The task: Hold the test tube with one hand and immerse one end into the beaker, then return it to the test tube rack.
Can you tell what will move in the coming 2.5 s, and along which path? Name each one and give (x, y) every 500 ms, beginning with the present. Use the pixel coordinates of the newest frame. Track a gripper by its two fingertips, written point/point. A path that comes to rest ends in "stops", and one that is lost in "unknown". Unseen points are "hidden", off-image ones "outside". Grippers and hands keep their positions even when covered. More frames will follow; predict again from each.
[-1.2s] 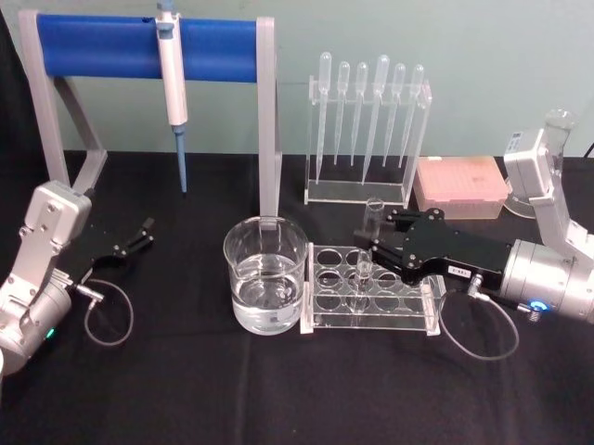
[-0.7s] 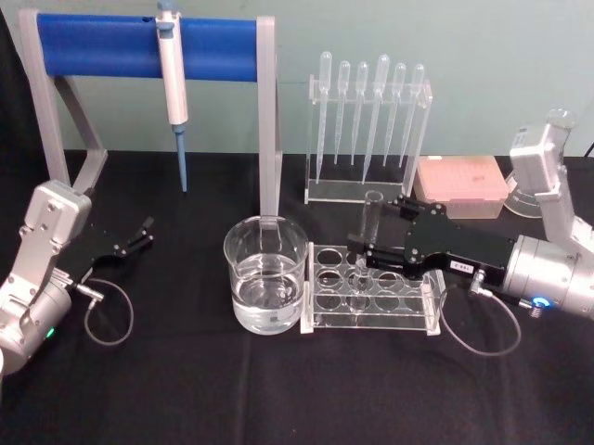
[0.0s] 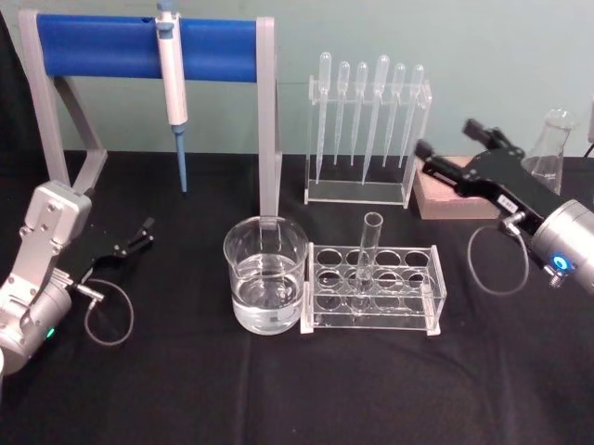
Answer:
clear glass test tube: (366, 266) (351, 265) stops
robot's right gripper: (421, 152)/(469, 131) (464, 163)/(520, 153) stops

